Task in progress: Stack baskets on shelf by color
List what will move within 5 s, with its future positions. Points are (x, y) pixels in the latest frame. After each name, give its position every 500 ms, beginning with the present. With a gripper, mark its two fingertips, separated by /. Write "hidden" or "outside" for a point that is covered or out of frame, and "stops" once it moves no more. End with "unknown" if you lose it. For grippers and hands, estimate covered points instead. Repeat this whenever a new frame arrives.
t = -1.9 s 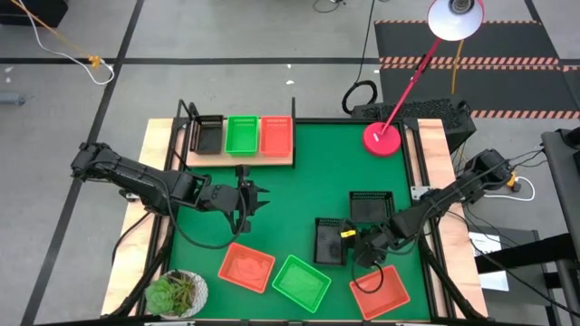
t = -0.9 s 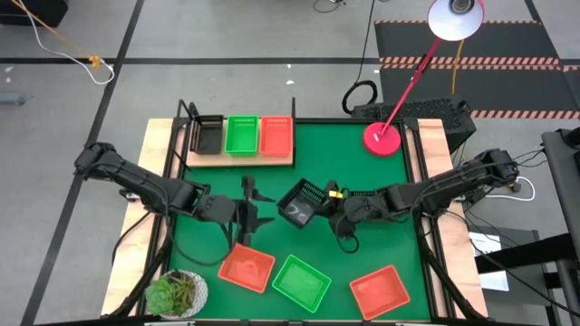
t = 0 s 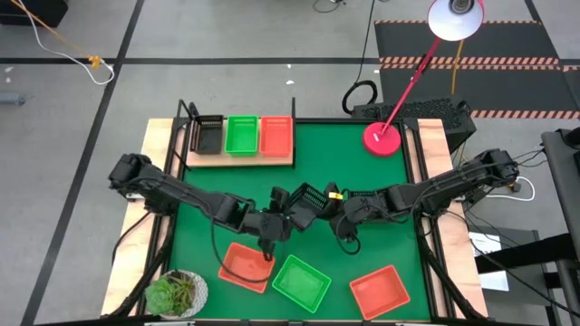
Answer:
black plastic basket: (304, 206) (304, 203) (299, 196) (276, 185) (253, 168) (235, 148) (218, 128) (210, 126) stops
robot's left gripper: (295, 213)/(292, 222) (294, 216)/(292, 221) (290, 217)/(289, 218) (267, 209)/(267, 210) (235, 183)/(235, 183) (215, 158)/(215, 159) (212, 148)/(212, 148) (210, 147)/(210, 148) (205, 143)/(205, 143) stops
robot's right gripper: (316, 215)/(316, 215) (316, 215)/(316, 215) (312, 219)/(310, 212) (331, 220)/(331, 211) (345, 216)/(345, 205) (342, 213)/(342, 203) (337, 190)/(339, 181) (337, 175)/(339, 170) stops

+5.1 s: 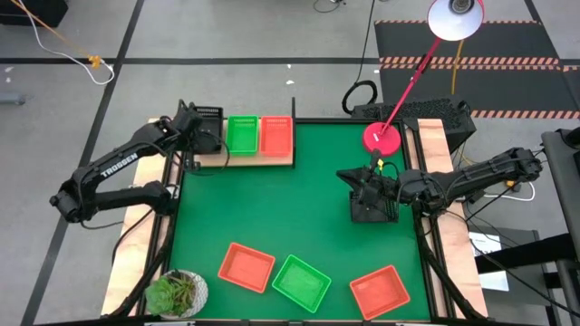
red plastic basket: (246, 267) (246, 267) (246, 267) (246, 267) (246, 267) (246, 267) (246, 267) (246, 267) (245, 267) (245, 263) (248, 243)
robot's left gripper: (206, 144)/(206, 145) (203, 143)/(203, 146) (199, 139)/(200, 148) (205, 141)/(207, 148) (222, 160)/(224, 164) (235, 189)/(236, 190) stops
robot's right gripper: (337, 174)/(338, 172) (337, 173)/(338, 172) (337, 173)/(338, 172) (336, 178)/(337, 176) (331, 183)/(331, 182) (298, 243)/(298, 242) (276, 275)/(275, 273) (268, 275)/(264, 267) (269, 274)/(265, 267) (268, 269)/(265, 264) (266, 265)/(266, 264)

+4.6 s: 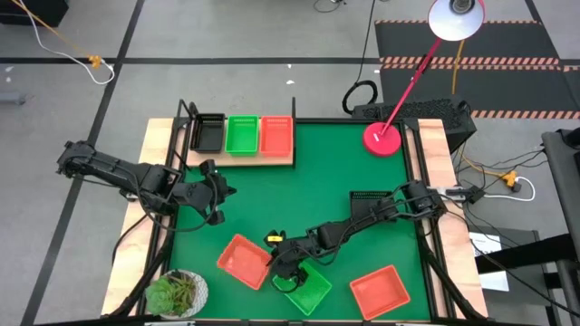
red plastic basket: (246, 262) (249, 239) (257, 204) (268, 152) (271, 117) (272, 115) (271, 125) (272, 126) (273, 127) stops
robot's left gripper: (236, 190)/(236, 191) (236, 190)/(236, 191) (236, 185)/(236, 187) (231, 170)/(231, 171) stops
robot's right gripper: (268, 268)/(266, 265) (265, 261)/(265, 260) (273, 225)/(273, 224) (280, 174)/(280, 173) (277, 137)/(277, 137) (280, 135)/(280, 134) (278, 143)/(278, 142) (279, 144)/(279, 143) (280, 145)/(280, 144) stops

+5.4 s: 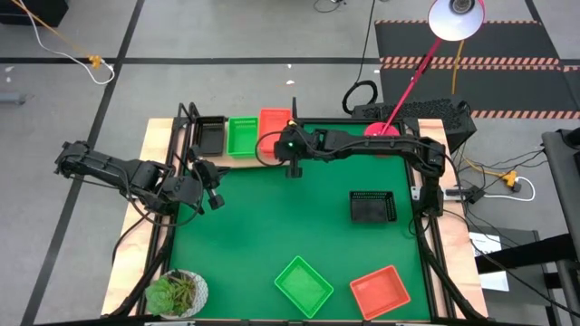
robot's left gripper: (230, 168)/(231, 169) (230, 168)/(231, 169) (230, 168)/(231, 169) (231, 169)/(231, 171) (234, 174)/(235, 175) (264, 204)/(264, 205) (290, 266)/(284, 278) (284, 269)/(275, 270) (288, 272)/(283, 271) (290, 269)/(285, 268) (289, 261)/(284, 263)
robot's right gripper: (283, 146)/(283, 146) (284, 145)/(284, 144) (284, 147)/(284, 142) (282, 149)/(282, 142) (282, 156)/(282, 146) (309, 195)/(309, 185) (341, 229)/(340, 219) stops

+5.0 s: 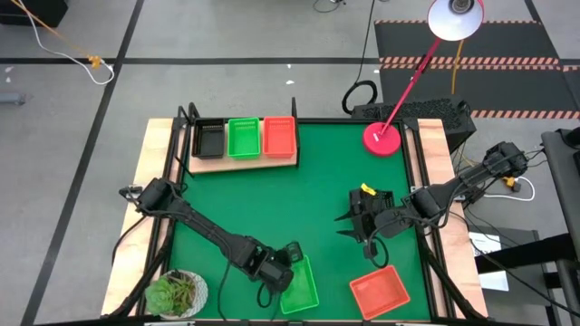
green plastic basket: (295, 284) (295, 283) (294, 282) (288, 276) (275, 254) (255, 170) (244, 131) stops
robot's left gripper: (289, 261)/(284, 263) (291, 255)/(290, 261) (291, 254)/(291, 260) (291, 256)/(291, 257) (277, 233)/(277, 233) (250, 153)/(250, 153) (239, 110)/(239, 110) (241, 111)/(241, 111) (242, 112)/(242, 112) stops
robot's right gripper: (337, 231)/(335, 220) (337, 230)/(335, 219) (337, 230)/(335, 219) (337, 230)/(335, 219) (333, 220)/(333, 209) (329, 213)/(329, 204) (327, 194)/(328, 185) (331, 190)/(333, 181) (331, 194)/(331, 185) stops

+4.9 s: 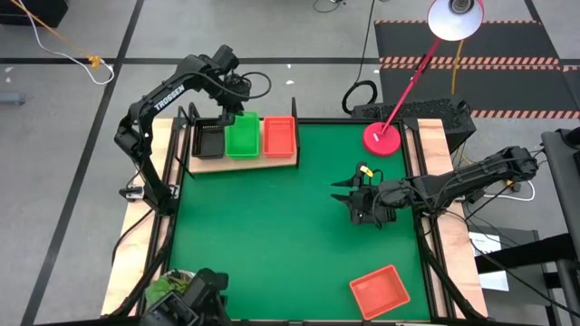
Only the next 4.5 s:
black plastic basket: (372, 206) (372, 206) (372, 206) (372, 206) (372, 206) (369, 208) (362, 218) (361, 229) stops
robot's left gripper: (243, 112)/(242, 116) (245, 111)/(246, 118) (238, 124)/(239, 126) (259, 164)/(260, 165) (264, 184)/(264, 185) (269, 189)/(269, 191) (277, 191)/(277, 199) (295, 196)/(293, 210) (322, 212)/(318, 226) (338, 222)/(333, 239)
robot's right gripper: (331, 194)/(331, 185) (331, 194)/(331, 185) (338, 186)/(340, 177) (363, 213)/(363, 205) (365, 225)/(366, 217) (356, 224)/(356, 217) (342, 225)/(342, 224) (342, 227)/(342, 227) stops

